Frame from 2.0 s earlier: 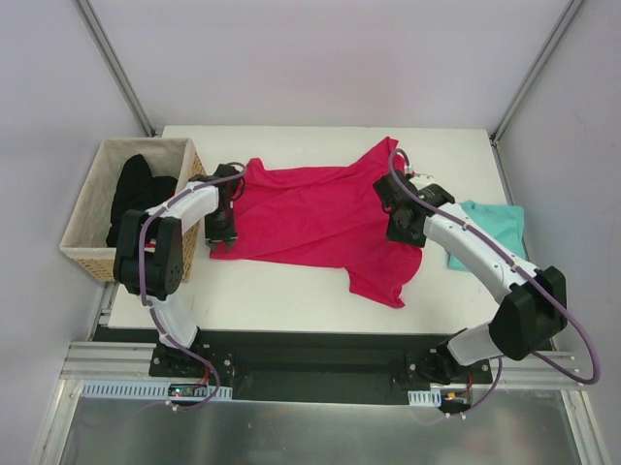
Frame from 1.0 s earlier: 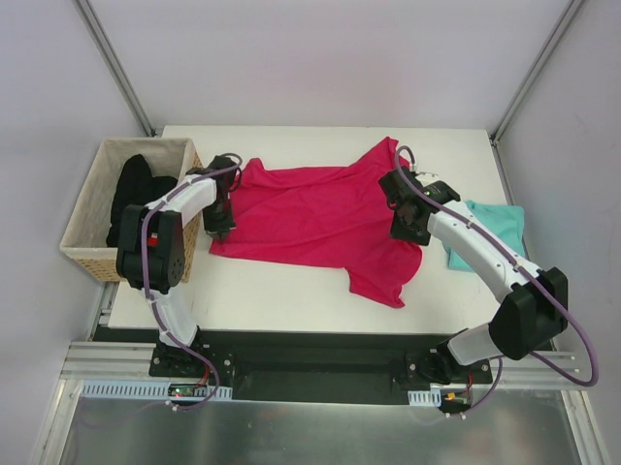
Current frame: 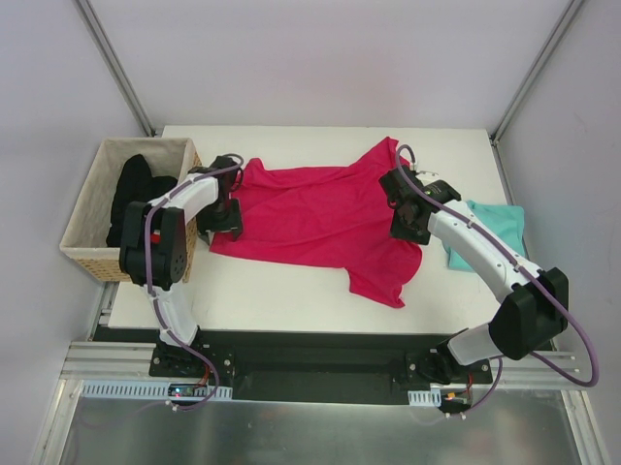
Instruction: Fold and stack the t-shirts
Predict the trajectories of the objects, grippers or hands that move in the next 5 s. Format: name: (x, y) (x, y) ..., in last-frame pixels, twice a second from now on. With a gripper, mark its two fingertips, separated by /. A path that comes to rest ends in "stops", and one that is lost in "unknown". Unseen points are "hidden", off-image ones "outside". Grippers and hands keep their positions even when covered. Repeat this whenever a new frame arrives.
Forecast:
robot's left gripper: (208, 242)/(231, 240) (209, 254)/(223, 253) (206, 243)/(227, 240) (213, 230)/(231, 228) (217, 203)/(235, 201) (223, 211)/(236, 209) (226, 214)/(236, 213) (227, 217)/(238, 216) (233, 218)/(234, 218) (233, 216)/(234, 216) (228, 208)/(240, 206)
robot's right gripper: (402, 237)/(417, 241) (401, 238)/(415, 241) (400, 238)/(415, 242) (398, 235)/(413, 238) (397, 232)/(412, 235) (398, 233)/(412, 236) (399, 232)/(414, 236) (401, 223)/(416, 227) (405, 211)/(420, 216) (402, 212)/(417, 217) (399, 215)/(414, 219)

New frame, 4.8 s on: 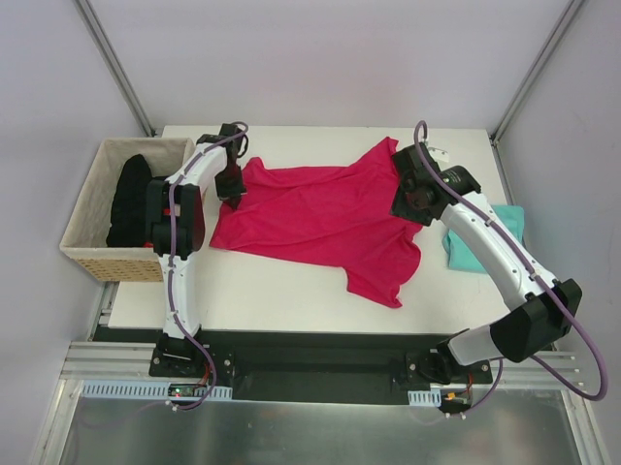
robot's left gripper: (233, 208)/(234, 207) (219, 213)/(246, 210) (209, 226)/(238, 221) (206, 234)/(232, 228) (208, 255)/(233, 250) (205, 258)/(223, 255) (201, 256)/(219, 252) (204, 257)/(222, 253) (208, 255)/(219, 252) (212, 252)/(213, 252) (212, 250)/(214, 249)
robot's right gripper: (399, 214)/(414, 219) (397, 215)/(412, 220) (395, 219)/(410, 222) (394, 259)/(409, 262) (391, 272)/(405, 274) (393, 269)/(407, 271) (395, 263)/(409, 265) (396, 260)/(411, 262) (398, 258)/(413, 261) (397, 254)/(412, 257) (404, 275)/(417, 278)

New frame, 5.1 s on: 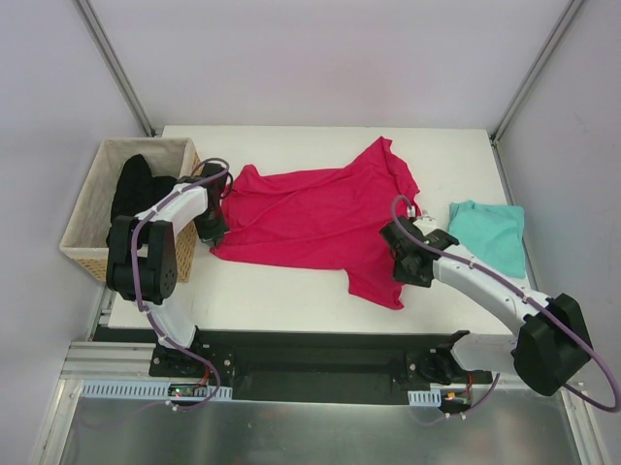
robot's left gripper: (213, 246)/(214, 246) (213, 244)/(214, 244) (213, 244)/(214, 243) (211, 244)/(212, 244) (211, 244)/(212, 244) (210, 240)/(211, 240) (204, 234)/(206, 234) (201, 242)/(203, 242) (199, 245)/(200, 245) (200, 232)/(201, 232) (204, 222)/(206, 222)
robot's right gripper: (403, 279)/(417, 282) (395, 294)/(410, 294) (391, 308)/(406, 307) (390, 308)/(399, 308) (396, 307)/(396, 307) (398, 281)/(398, 281) (408, 270)/(408, 270) (414, 260)/(414, 260) (419, 257)/(419, 257) (418, 246)/(418, 246) (420, 227)/(420, 227)

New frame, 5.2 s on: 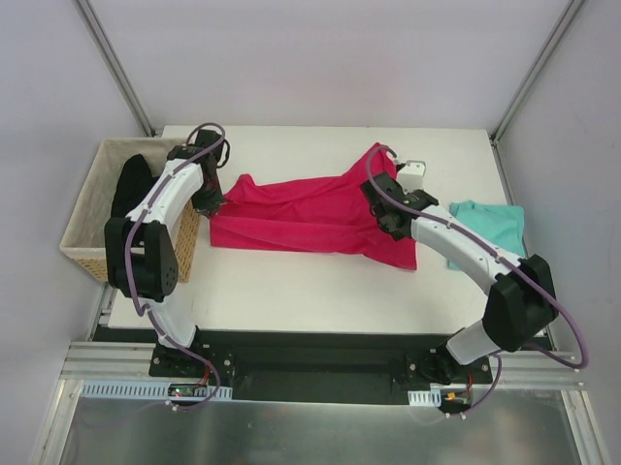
robot's left gripper: (207, 215)/(208, 215) (212, 208)/(213, 208) (209, 208)/(211, 208) (211, 206)/(212, 206) (213, 201)/(215, 201) (212, 202)/(215, 201) (203, 204)/(227, 199) (200, 208)/(229, 202) (201, 217)/(230, 211) (201, 214)/(231, 208) (207, 231)/(236, 227)
robot's right gripper: (412, 219)/(412, 219) (413, 199)/(413, 199) (406, 201)/(406, 201) (408, 192)/(408, 192) (408, 187)/(408, 187) (404, 187)/(404, 187) (396, 187)/(412, 187) (405, 182)/(413, 182) (398, 216)/(398, 216) (391, 233)/(399, 235) (394, 243)/(402, 245)

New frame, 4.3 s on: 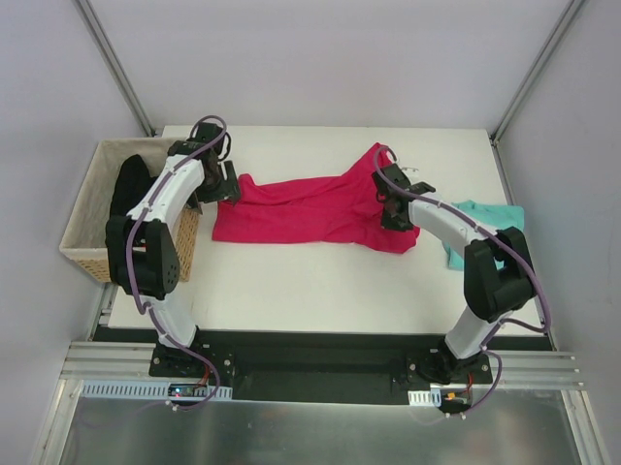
robot's left gripper: (201, 211)/(231, 204) (205, 225)/(234, 220) (208, 233)/(237, 229) (209, 229)/(237, 224) (207, 228)/(236, 224) (224, 224)/(227, 224) (227, 230)/(228, 230) (226, 232)/(227, 232) (223, 228)/(224, 228) stops
robot's right gripper: (394, 228)/(396, 228) (394, 242)/(401, 244) (395, 245)/(402, 247) (395, 246)/(396, 246) (399, 247)/(399, 247) (403, 249)/(403, 249) (404, 249)/(404, 249) (405, 246)/(405, 246) (405, 248)/(405, 248) (408, 249)/(408, 249) (410, 246)/(410, 246)

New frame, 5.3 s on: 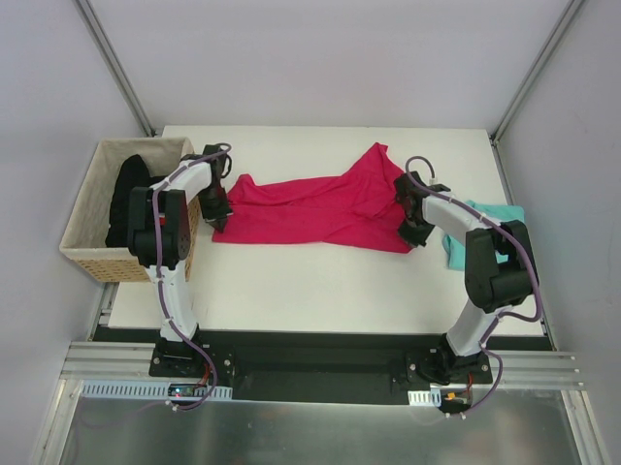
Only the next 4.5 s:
robot's right gripper: (412, 246)/(412, 246) (414, 245)/(414, 245) (408, 245)/(417, 250) (412, 247)/(412, 247) (410, 238)/(416, 241) (409, 239)/(415, 241) (410, 239)/(410, 239) (415, 240)/(415, 240) (425, 240)/(425, 240) (422, 239)/(431, 243)

